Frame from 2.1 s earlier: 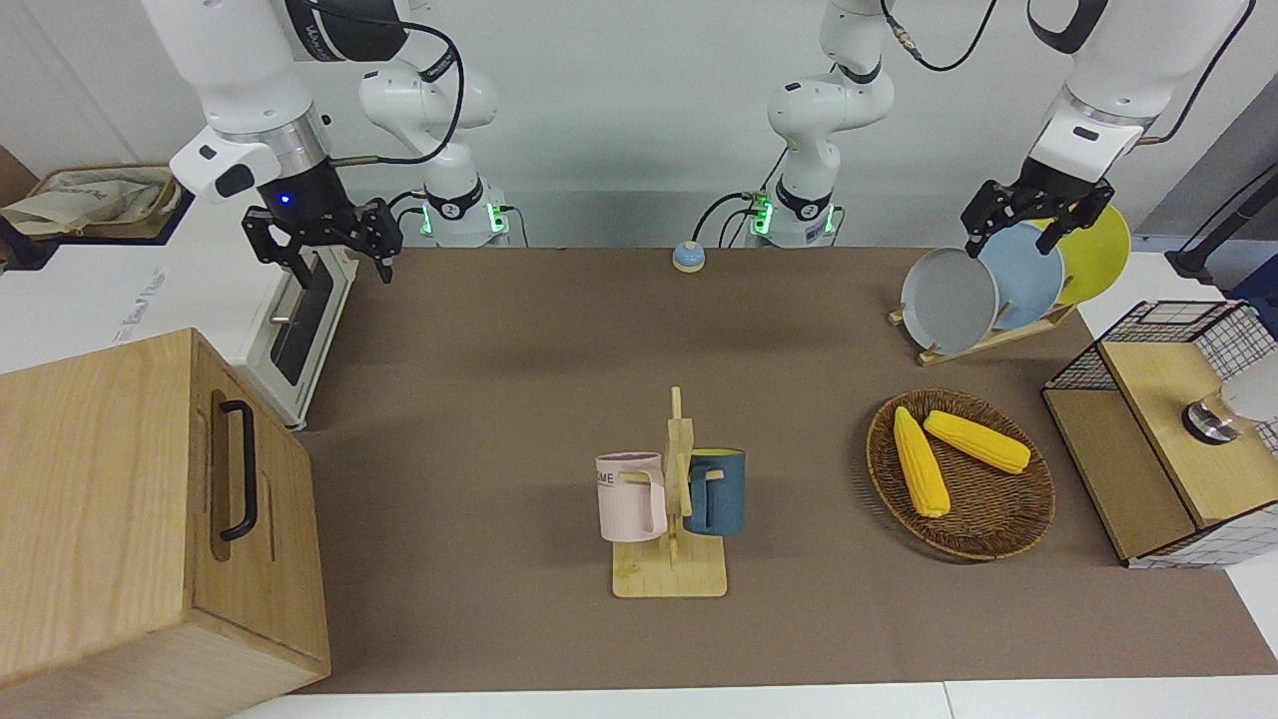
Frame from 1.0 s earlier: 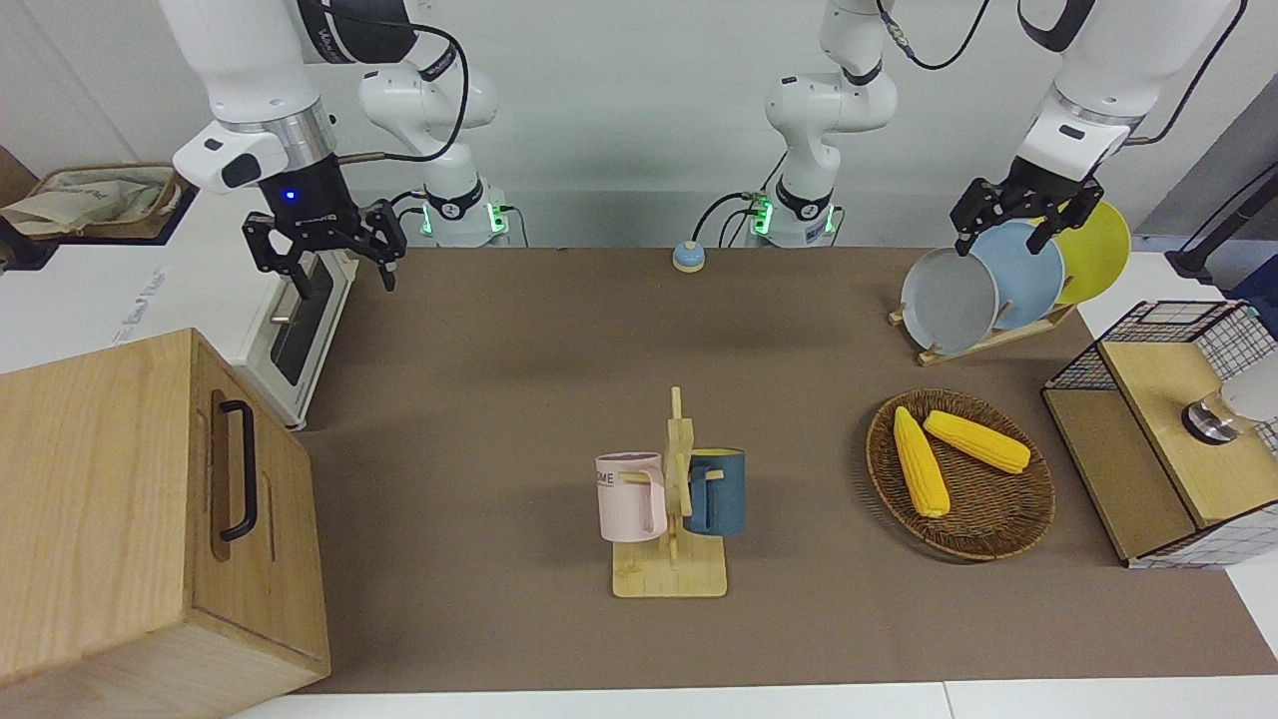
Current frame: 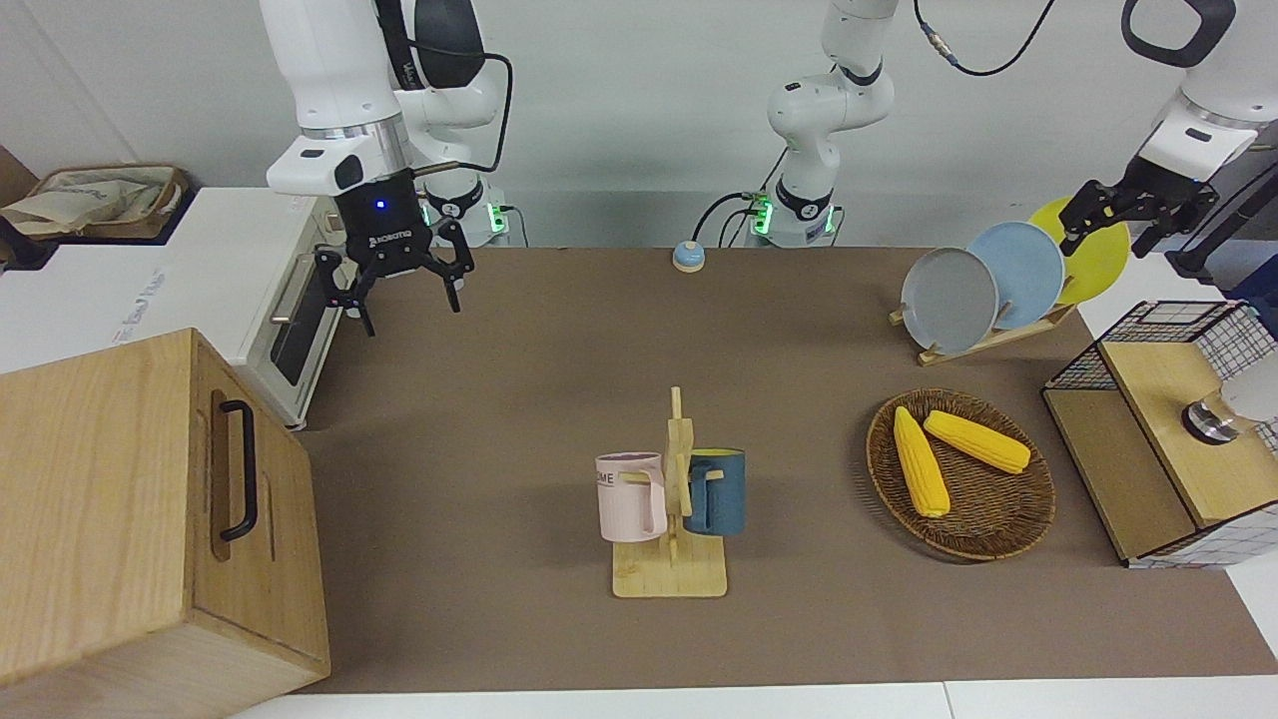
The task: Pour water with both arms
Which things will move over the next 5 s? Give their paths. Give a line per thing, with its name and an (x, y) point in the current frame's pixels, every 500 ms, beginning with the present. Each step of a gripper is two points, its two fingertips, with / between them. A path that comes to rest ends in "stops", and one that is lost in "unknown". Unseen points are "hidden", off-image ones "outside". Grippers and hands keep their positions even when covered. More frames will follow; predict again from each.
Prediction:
left gripper: (371, 336)/(457, 312) (427, 355)/(500, 327) (483, 374)/(542, 343) (527, 397)/(577, 364) (563, 423)/(607, 387) (565, 449)/(609, 414) (568, 472)/(612, 438) (577, 478)/(617, 446) (585, 484)/(621, 454) stops
right gripper: (1064, 254)/(1138, 256) (1117, 266)/(1185, 270) (1169, 279)/(1231, 284) (1208, 303)/(1260, 308) (1238, 336)/(1276, 340) (1238, 358)/(1276, 355) (1238, 379)/(1276, 368) (1234, 387)/(1274, 374) (1230, 394)/(1272, 380) stops

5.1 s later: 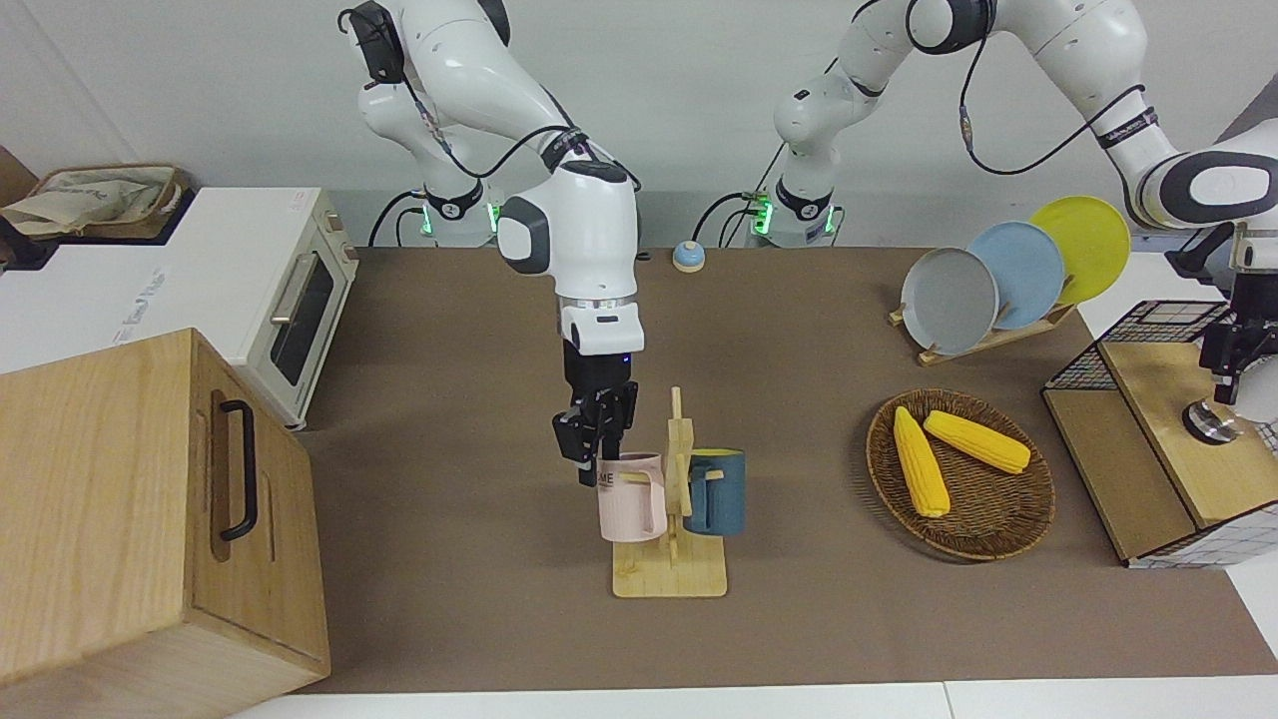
white bottle with silver cap: (1244, 397) (1244, 397) (1244, 397) (1244, 397) (1244, 397) (1247, 396) (1252, 393) (1257, 390) (1261, 386) (1264, 373) (1266, 350)
left gripper: (589, 487)/(613, 459) (593, 490)/(611, 466) (597, 492)/(610, 473) (599, 493)/(609, 475) (599, 493)/(609, 475) (598, 494)/(608, 476) (596, 496)/(606, 476) (594, 497)/(604, 477) (591, 497)/(600, 477) stops
right gripper: (1224, 403)/(1270, 391) (1228, 405)/(1266, 395) (1232, 407)/(1262, 398) (1234, 407)/(1260, 399) (1234, 407)/(1260, 399) (1237, 405)/(1263, 397) (1243, 401)/(1267, 394) (1249, 396)/(1271, 390) (1253, 390)/(1274, 384) (1256, 377)/(1276, 371) (1259, 356)/(1276, 350)

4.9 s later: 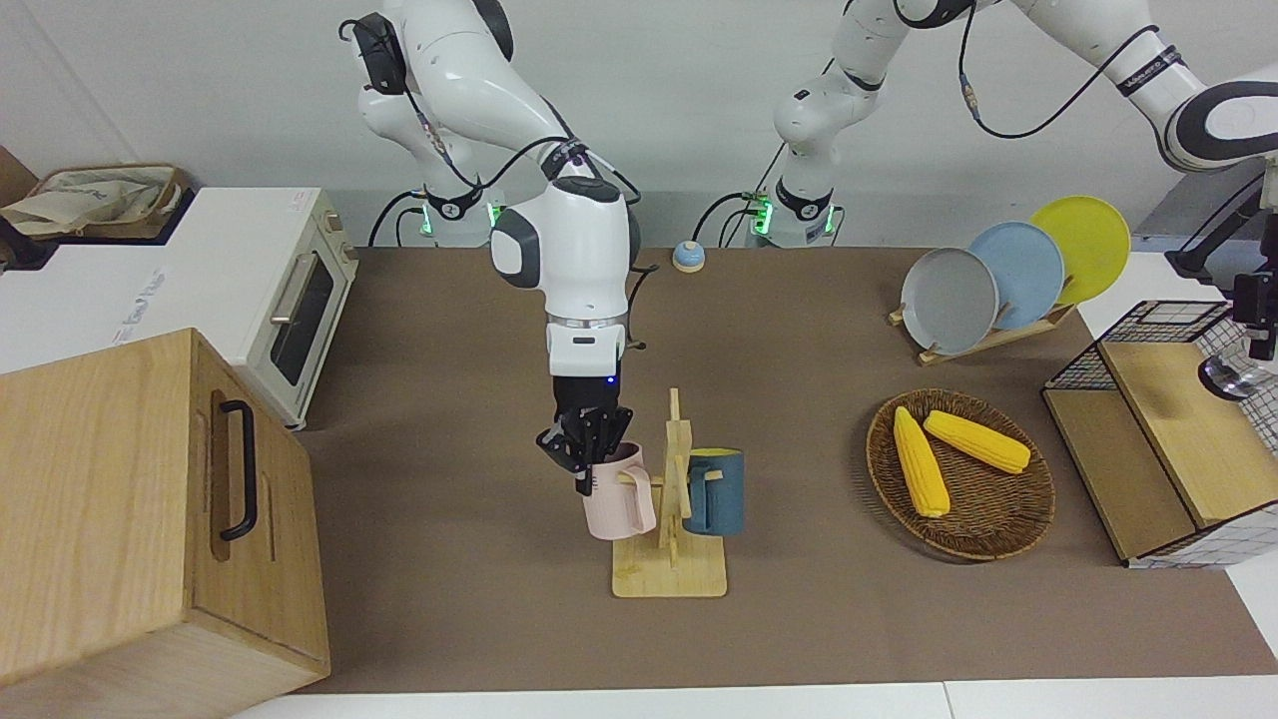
pink mug: (617, 493) (602, 492) (587, 492) (547, 482) (491, 467) (484, 419) (558, 381) (637, 345) (705, 330) (765, 355) (779, 373)
white bottle with silver cap: (1266, 354) (1268, 330) (1269, 307) (1257, 289) (1236, 274) (1204, 255) (1154, 242) (1103, 230) (1056, 230) (1013, 231) (984, 236)
left gripper: (583, 495)/(593, 475) (567, 494)/(577, 474) (551, 494)/(561, 474) (512, 485)/(522, 465) (455, 471)/(467, 451) (444, 421)/(458, 403) (526, 376)/(539, 362) (614, 333)/(626, 323) (685, 318)/(697, 308) (750, 342)/(762, 332) (765, 362)/(777, 352)
right gripper: (1258, 359)/(1276, 354) (1262, 336)/(1276, 330) (1266, 313)/(1276, 307) (1255, 296)/(1263, 286) (1232, 284)/(1242, 266) (1182, 272)/(1201, 251) (1123, 264)/(1152, 245) (1065, 255)/(1104, 240) (1020, 252)/(1064, 242) (979, 248)/(1027, 242) (951, 252)/(1002, 246)

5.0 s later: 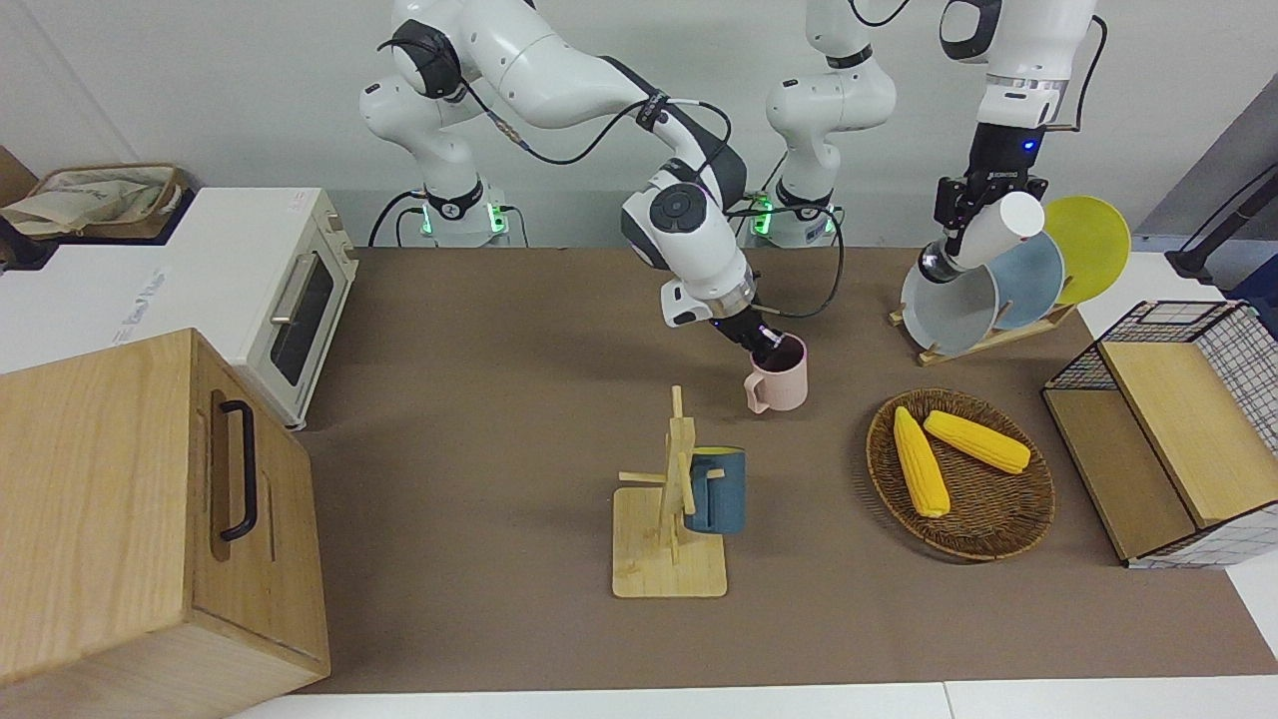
white bottle with silver cap: (984, 236) (979, 234) (965, 236) (951, 238) (934, 240) (906, 242) (884, 245) (856, 252) (840, 268) (834, 284) (826, 293)
left gripper: (765, 362)/(777, 352) (772, 367)/(784, 359) (749, 360)/(777, 360) (723, 352)/(768, 361) (685, 345)/(747, 359) (568, 347)/(638, 344) (452, 357)/(528, 346) (350, 346)/(430, 340) (307, 319)/(389, 317) (313, 304)/(395, 302) (311, 302)/(395, 300)
right gripper: (951, 252)/(1002, 246) (945, 252)/(997, 244) (932, 251)/(986, 244) (918, 250)/(974, 245) (903, 249)/(961, 246) (880, 248)/(936, 246) (859, 250)/(914, 248) (832, 253)/(885, 254) (816, 267)/(870, 269) (808, 282)/(864, 284) (800, 291)/(856, 293)

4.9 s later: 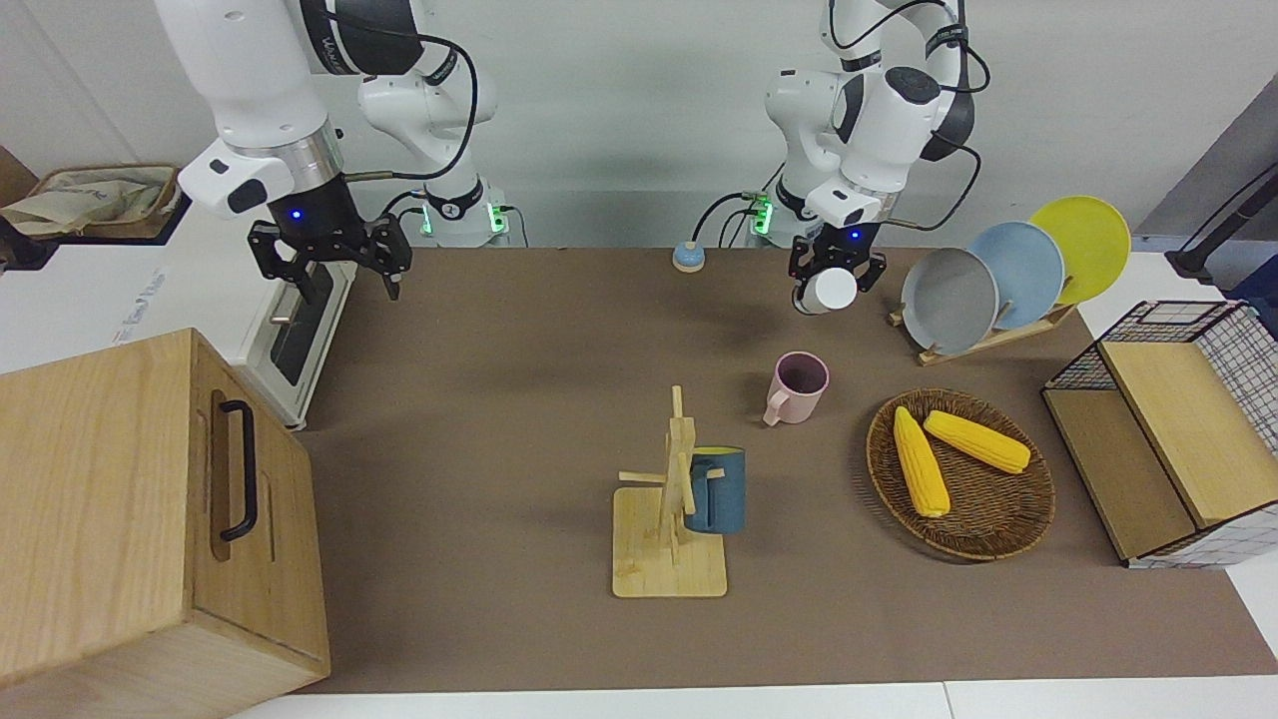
white bottle with silver cap: (827, 292) (823, 300) (821, 308) stops
right gripper: (801, 290)/(857, 292) (797, 298)/(852, 300) (795, 306)/(849, 306) stops

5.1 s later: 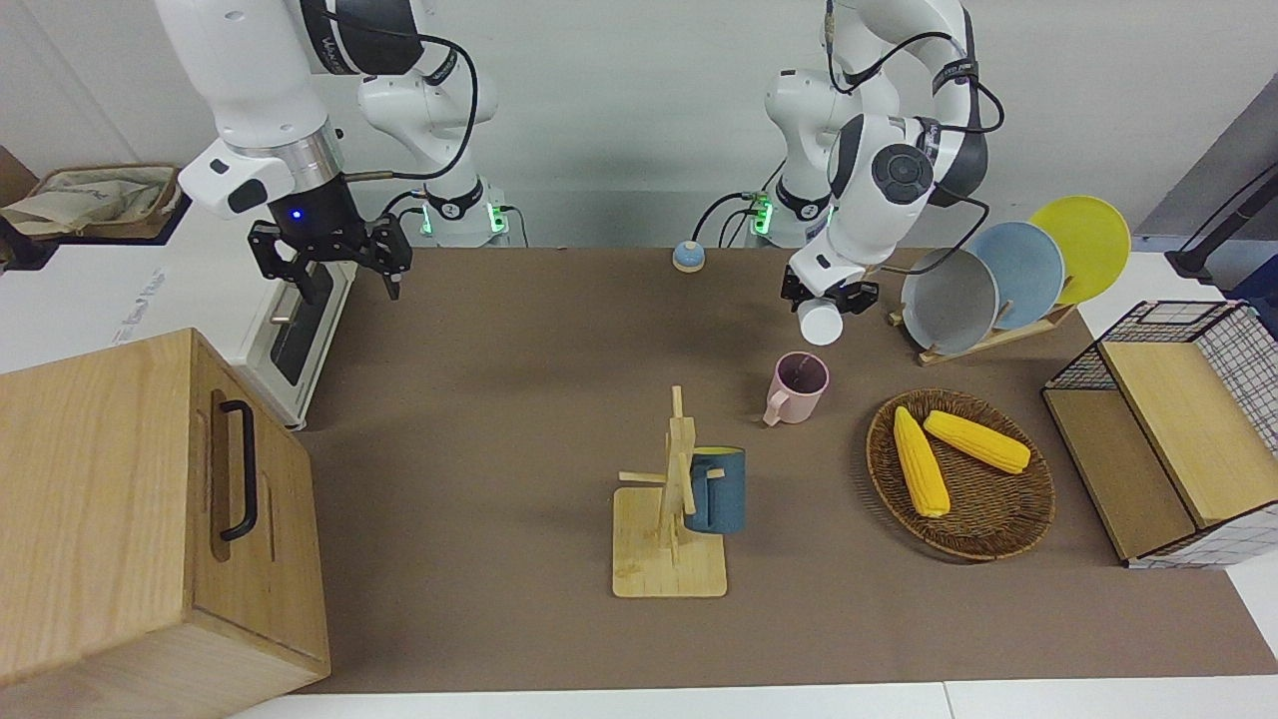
white bottle with silver cap: (819, 316) (820, 316) (821, 316) (848, 311) (880, 305) (929, 295) (1008, 267) (1103, 245) (1184, 273) (1227, 298) (1248, 318)
right gripper: (793, 312)/(847, 314) (794, 312)/(848, 314) (795, 312)/(849, 314) (821, 312)/(875, 311) (851, 312)/(906, 309) (897, 308)/(952, 301) (976, 286)/(1022, 276) (1065, 270)/(1109, 254) (1142, 301)/(1184, 279) (1186, 322)/(1228, 302) (1214, 334)/(1256, 320)

